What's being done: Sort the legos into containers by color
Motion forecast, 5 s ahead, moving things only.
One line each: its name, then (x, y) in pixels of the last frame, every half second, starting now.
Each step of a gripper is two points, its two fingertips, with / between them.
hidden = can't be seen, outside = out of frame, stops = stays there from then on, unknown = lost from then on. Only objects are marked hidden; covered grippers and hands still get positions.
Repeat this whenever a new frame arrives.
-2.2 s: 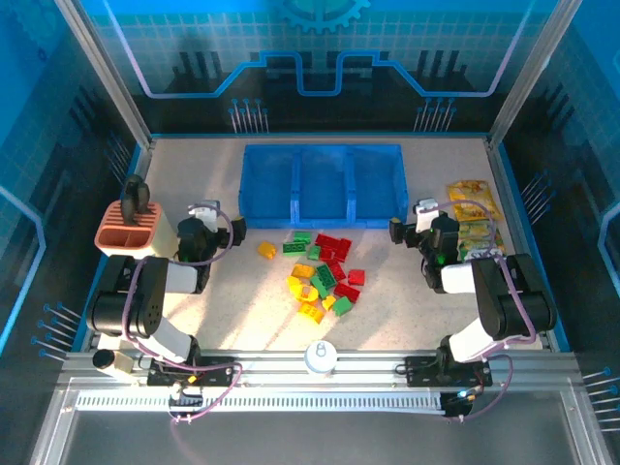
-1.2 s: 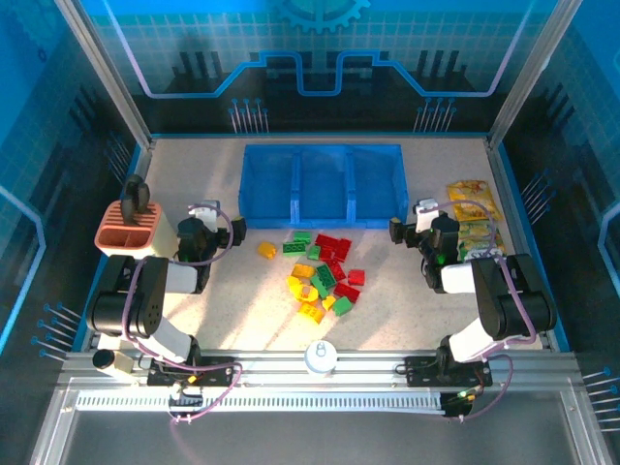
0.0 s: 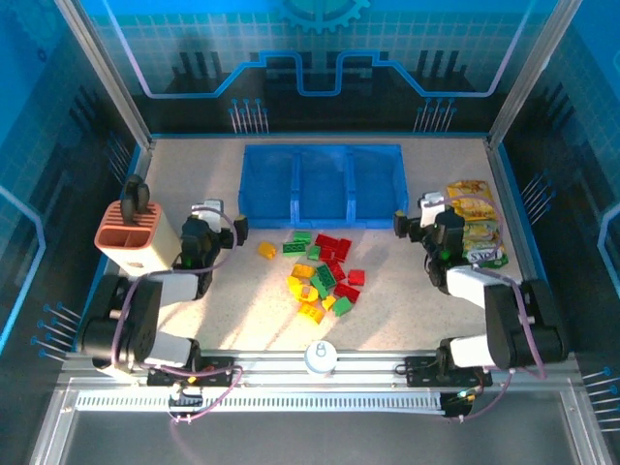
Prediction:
small red brick: (356, 277) (356, 277) (356, 277) (356, 277) (356, 277) (356, 277) (356, 277) (356, 278) hidden hidden (382, 193)
robot's left gripper: (207, 215)/(240, 217) (192, 220)/(223, 203) (225, 250)/(260, 244) (260, 287)/(288, 288) (274, 295)/(298, 296) (276, 284)/(298, 282) (277, 280)/(298, 277) (271, 278)/(292, 274) (269, 278)/(290, 274) (264, 278)/(284, 275) (261, 281)/(281, 278)
robot's right gripper: (402, 212)/(435, 207) (410, 174)/(441, 187) (379, 213)/(411, 221) (364, 271)/(393, 270) (360, 287)/(389, 285) (342, 268)/(365, 267) (347, 273)/(369, 272) (351, 276)/(364, 276) (367, 229)/(380, 230) (379, 192)/(391, 194) (378, 188)/(390, 189)

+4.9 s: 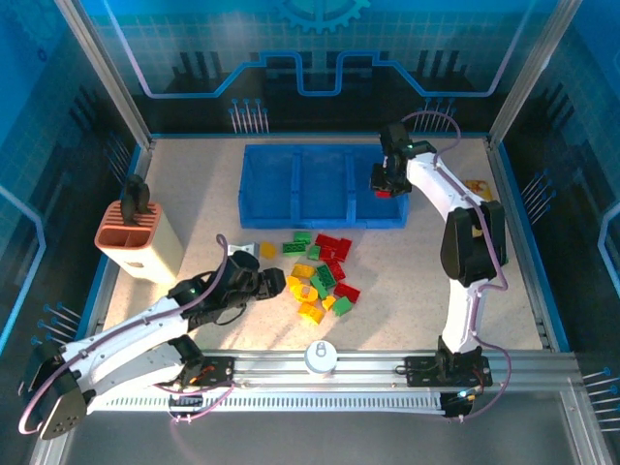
small red brick: (383, 191) (380, 202) (366, 198) stops
long yellow brick: (311, 313) (311, 313) (311, 313) (311, 313) hidden hidden hidden hidden hidden hidden (276, 210)
robot's left gripper: (261, 281)/(281, 278) (263, 284)/(284, 283) (282, 283)/(303, 287) (304, 281)/(323, 286) (295, 305)/(320, 315) (292, 310)/(317, 323) (292, 310)/(315, 322) (297, 309)/(314, 319) (280, 254)/(299, 257) (262, 200)/(279, 198) (257, 198)/(285, 194)
robot's right gripper: (378, 187)/(390, 189) (371, 189)/(394, 191) (366, 182)/(392, 182) (374, 219)/(400, 219) (375, 238)/(406, 239) (377, 241)/(408, 243) (377, 243)/(408, 245) (378, 245)/(408, 247) (377, 246)/(406, 249) (367, 256)/(395, 256) (352, 263)/(380, 258)

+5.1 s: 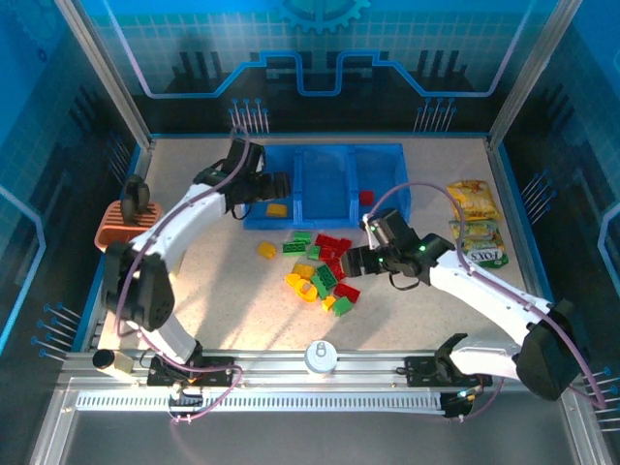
small rounded yellow brick: (266, 250) (266, 250) hidden hidden hidden hidden (287, 210) stops
robot's left gripper: (254, 192)/(283, 187) (244, 247)/(271, 244) (225, 255)/(252, 253) (224, 257)/(251, 255) (223, 259)/(249, 257) (220, 255)/(246, 254) (219, 257)/(245, 256) (248, 266)/(274, 267) (282, 289)/(308, 289) (294, 288)/(318, 288) (298, 289)/(318, 290)
robot's right gripper: (347, 263)/(375, 257) (291, 261)/(314, 247) (261, 263)/(281, 249) (258, 260)/(275, 246) (264, 254)/(271, 247) (269, 188)/(278, 183) (265, 198)/(286, 187) (282, 185)/(308, 172) (327, 223)/(353, 215) (334, 229)/(360, 224) (345, 230)/(372, 227)

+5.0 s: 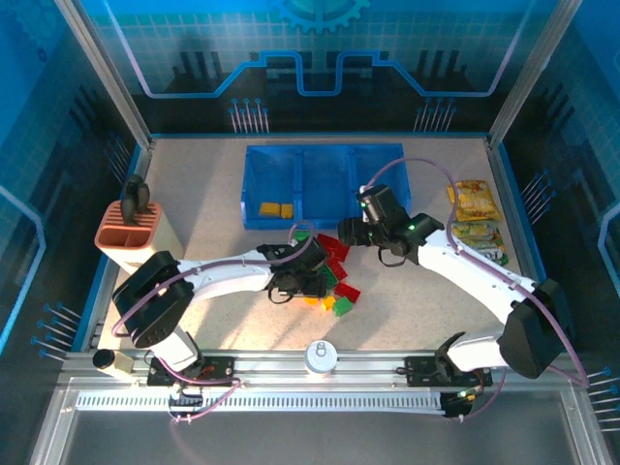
robot's left gripper: (298, 289)/(318, 290) (287, 290)/(305, 292) (282, 291)/(303, 293) (274, 287)/(295, 288) (259, 279)/(280, 277) (254, 282)/(274, 279) (252, 282)/(273, 280) (252, 282)/(272, 279) (250, 283)/(271, 280) (250, 283)/(271, 280) (256, 286)/(276, 284)
robot's right gripper: (345, 230)/(372, 227) (345, 229)/(372, 226) (346, 227)/(372, 225) (325, 264)/(346, 260) (314, 290)/(332, 287) (310, 291)/(324, 289) (315, 291)/(329, 289) (309, 294)/(324, 291) (313, 294)/(325, 293) (313, 260)/(322, 259) (319, 197)/(327, 197)

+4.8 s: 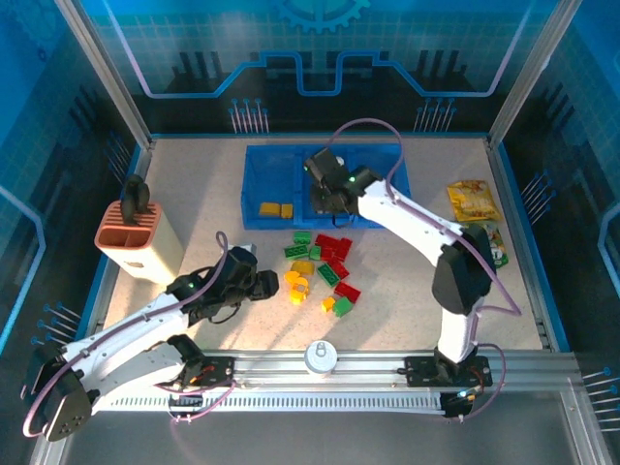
long green brick: (296, 252) (296, 252) (296, 252) (296, 252) (296, 252) (297, 252) hidden hidden (322, 201) (334, 202) (334, 202)
robot's left gripper: (253, 284)/(273, 281) (256, 286)/(276, 284) (265, 269)/(289, 267) (281, 250)/(307, 248) (282, 249)/(307, 249) (288, 249)/(307, 249) (288, 230)/(308, 230) (307, 192)/(326, 192) (306, 186)/(333, 186) (290, 181)/(318, 180) (253, 234)/(281, 232)
robot's right gripper: (321, 203)/(330, 203) (311, 197)/(331, 195) (320, 203)/(345, 200) (339, 229)/(364, 227) (351, 233)/(376, 234) (356, 234)/(382, 236) (359, 237)/(385, 239) (377, 246)/(402, 249) (374, 259)/(401, 262) (344, 267)/(369, 261) (317, 272)/(336, 264)

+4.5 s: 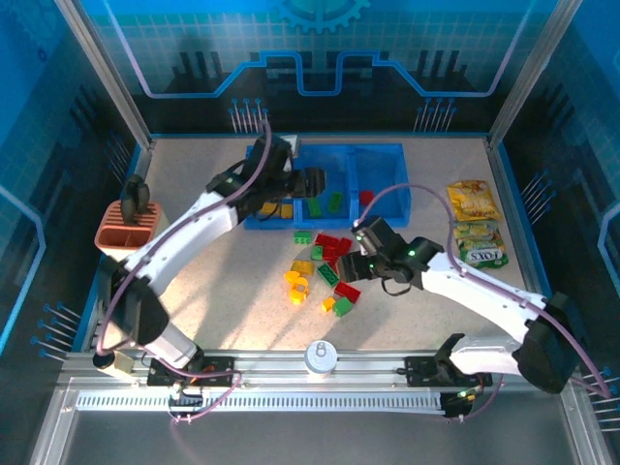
long green brick: (328, 275) hidden hidden hidden (322, 284) (322, 284) (322, 284) hidden (326, 202) stops
robot's left gripper: (291, 180)/(319, 180) (254, 233)/(281, 232) (242, 254)/(269, 251) (241, 255)/(267, 252) (241, 255)/(267, 252) (241, 255)/(267, 252) (241, 254)/(267, 252) (241, 256)/(267, 253) (246, 275)/(271, 273) (253, 280)/(278, 279) (278, 253)/(303, 253)
robot's right gripper: (345, 267)/(370, 261) (317, 272)/(336, 264) (316, 281)/(333, 272) (318, 281)/(333, 272) (309, 288)/(322, 279) (309, 280)/(326, 269) (313, 287)/(329, 277) (319, 274)/(328, 269) (325, 196)/(334, 194) (314, 200)/(337, 194) (337, 211)/(362, 207)

